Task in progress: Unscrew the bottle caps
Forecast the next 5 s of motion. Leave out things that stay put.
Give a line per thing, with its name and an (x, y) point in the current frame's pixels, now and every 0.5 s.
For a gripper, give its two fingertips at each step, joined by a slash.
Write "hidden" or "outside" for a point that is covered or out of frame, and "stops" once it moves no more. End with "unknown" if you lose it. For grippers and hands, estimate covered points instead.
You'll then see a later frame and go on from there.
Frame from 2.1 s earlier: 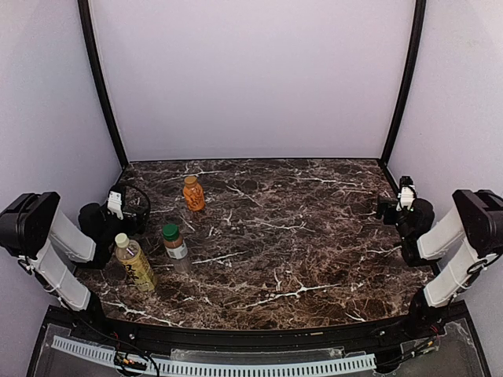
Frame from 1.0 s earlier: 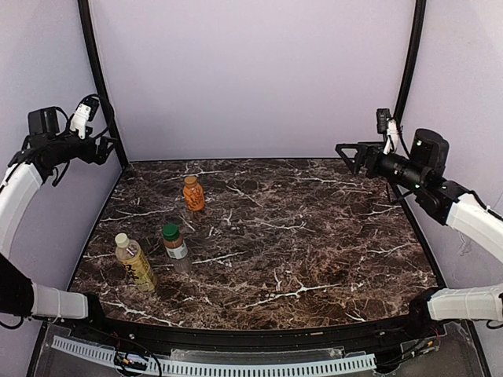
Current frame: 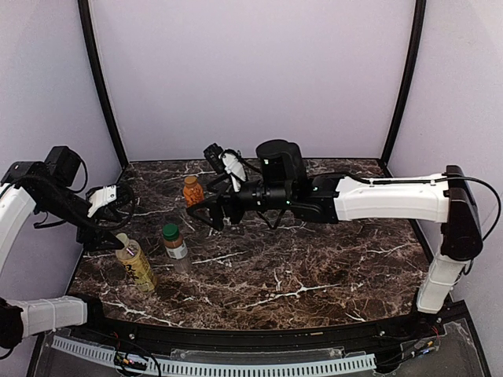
yellow-labeled tea bottle: (137, 264) (137, 264) (138, 257) (138, 228) (136, 203) (144, 200) (145, 200) (175, 143) (178, 131) (173, 137) (172, 138)
cream bottle cap: (122, 240) (122, 240) (121, 232) (115, 204) (108, 182) (113, 177) (116, 178) (175, 96) (198, 81) (194, 89) (193, 93)
robot's left gripper: (121, 221)/(123, 247) (124, 236)/(124, 252) (125, 239)/(125, 249) (120, 193)/(120, 204) (109, 179)/(111, 191) (118, 174)/(118, 186) (119, 170)/(119, 192) (118, 135)/(129, 149) (136, 135)/(149, 164) (163, 141)/(178, 172) (169, 145)/(178, 163)
robot's right gripper: (188, 212)/(207, 189) (174, 220)/(192, 198) (174, 221)/(191, 199) (141, 238)/(155, 204) (131, 223)/(149, 188) (127, 207)/(143, 176) (130, 205)/(140, 186) (165, 130)/(180, 123) (176, 112)/(190, 112) (170, 121)/(183, 121) (165, 122)/(183, 123)

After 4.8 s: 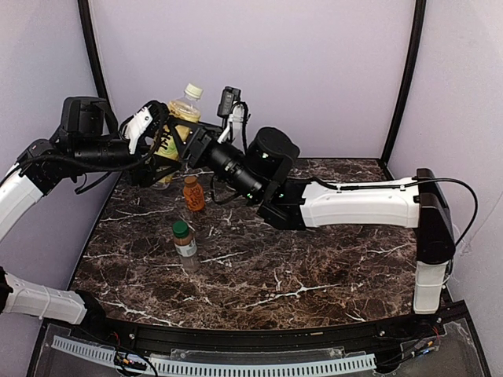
yellow-labeled tea bottle: (173, 138) (169, 137) (167, 140) (168, 144) (170, 147) (171, 147) (171, 147) (173, 181) (177, 200) (178, 176) (171, 146)
cream bottle cap: (193, 91) (191, 97) (205, 124) (214, 143) (217, 149) (217, 148) (217, 148) (212, 178) (220, 201) (219, 170) (214, 138)
robot's left gripper: (168, 144)/(179, 165) (163, 143)/(172, 163) (153, 127)/(161, 151) (157, 128)/(161, 149) (160, 130)/(163, 150) (160, 130)/(163, 149) (160, 130)/(163, 149) (163, 174)/(164, 196) (166, 197)/(165, 218) (168, 169)/(171, 189) (160, 135)/(166, 154)
robot's right gripper: (169, 122)/(182, 123) (168, 144)/(194, 139) (201, 126)/(227, 125) (209, 148)/(222, 149) (213, 142)/(223, 144) (213, 150)/(223, 152) (215, 149)/(219, 149) (210, 182)/(214, 174) (212, 207)/(212, 186) (214, 185)/(234, 143) (215, 137)/(236, 138)

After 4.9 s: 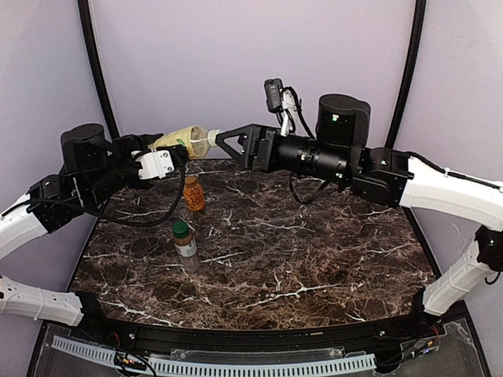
yellow-labeled tea bottle: (171, 146) (169, 147) (169, 163) (172, 180) (175, 178) (171, 152) (164, 141) (163, 141) (166, 167) (173, 187) (174, 180)
cream bottle cap: (215, 137) (214, 139) (212, 158) (212, 178) (214, 176) (213, 147) (210, 136) (209, 135) (209, 162) (214, 187) (218, 179)
robot's left gripper: (160, 135)/(166, 154) (160, 135)/(166, 154) (159, 140)/(164, 160) (163, 176)/(164, 196) (165, 174)/(166, 195) (159, 137)/(165, 156) (154, 128)/(160, 146) (153, 127)/(160, 145) (158, 148)/(162, 168) (165, 179)/(165, 199) (168, 172)/(169, 193)
robot's right gripper: (218, 139)/(239, 139) (213, 137)/(224, 139) (209, 145)/(215, 142) (208, 188)/(211, 174) (215, 199)/(229, 147) (228, 120)/(252, 126) (209, 130)/(224, 137) (207, 133)/(214, 136) (205, 158)/(211, 152) (213, 194)/(217, 172) (215, 200)/(231, 156)

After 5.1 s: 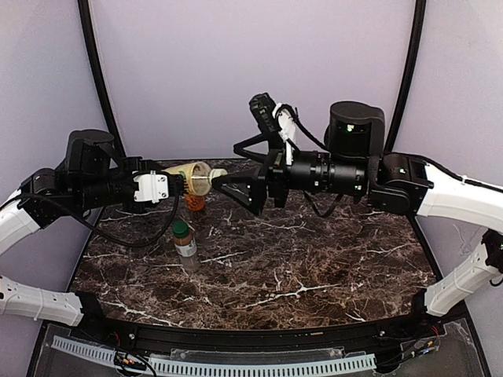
yellow-labeled tea bottle: (174, 178) (169, 173) (164, 170) (161, 172) (169, 184) (171, 188) (172, 180) (171, 174) (168, 169) stops
cream bottle cap: (219, 177) (214, 171) (210, 168) (207, 169) (213, 184) (215, 188) (214, 179) (213, 173) (212, 168) stops
robot's left gripper: (168, 169)/(170, 189) (161, 156)/(165, 175) (158, 156)/(162, 175) (155, 159)/(159, 177) (163, 174)/(165, 191) (166, 179)/(167, 195) (164, 171)/(166, 186) (162, 157)/(165, 171) stops
robot's right gripper: (214, 182)/(235, 149) (206, 161)/(221, 163) (208, 165)/(215, 167) (203, 174)/(208, 167) (212, 192)/(213, 179) (215, 206)/(212, 172) (212, 176)/(234, 137) (199, 165)/(218, 167) (209, 161)/(223, 164) (211, 155)/(227, 160) (211, 166)/(220, 167)

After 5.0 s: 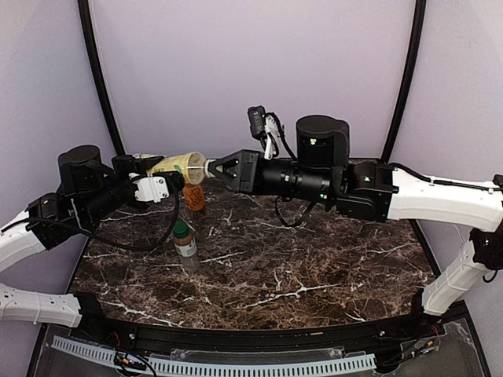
yellow-labeled tea bottle: (168, 169) (167, 174) (174, 191) (185, 199) (181, 190) (175, 179) (169, 164) (168, 160) (171, 172) (173, 186) (163, 183)
cream bottle cap: (212, 168) (212, 174) (219, 195) (227, 206) (221, 194) (215, 180) (213, 164) (212, 159) (217, 175) (240, 172) (297, 162)
robot's left gripper: (161, 158)/(165, 171) (162, 163)/(164, 176) (168, 180)/(169, 193) (179, 186)/(179, 200) (169, 183)/(170, 197) (163, 168)/(166, 181) (158, 149)/(161, 161) (159, 150)/(162, 162) (157, 151)/(161, 164) (163, 177)/(164, 189) (149, 171)/(153, 183)
robot's right gripper: (212, 166)/(219, 167) (209, 179)/(216, 172) (220, 202)/(220, 187) (230, 214)/(229, 198) (223, 217)/(223, 184) (221, 144)/(251, 110) (214, 146)/(234, 151) (210, 160)/(221, 162) (207, 163)/(214, 161) (229, 199)/(230, 184) (314, 159)/(322, 154)

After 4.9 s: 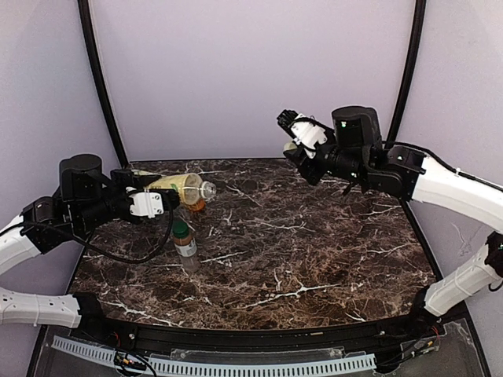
yellow-labeled tea bottle: (171, 188) (142, 169) (132, 162) (135, 165) (138, 171) (138, 173) (138, 172) (164, 165) (306, 142) (359, 181) (363, 197)
cream bottle cap: (290, 148) (317, 202) (332, 232) stops
robot's left gripper: (158, 176)/(160, 188) (119, 161)/(126, 172) (127, 170)/(133, 182) (133, 172)/(139, 184) (142, 178)/(145, 191) (146, 183)/(148, 196) (146, 183)/(148, 196) (139, 165)/(147, 211) (116, 167)/(134, 209) (87, 177)/(115, 205) (87, 178)/(115, 205)
robot's right gripper: (286, 153)/(293, 145) (333, 216)/(340, 214) (327, 234)/(336, 233) (306, 211)/(334, 203) (195, 168)/(212, 130) (145, 158)/(155, 128) (142, 147)/(147, 132) (151, 141)/(158, 130) (313, 87)/(323, 85) (368, 162)/(376, 162) (366, 168)/(375, 169)

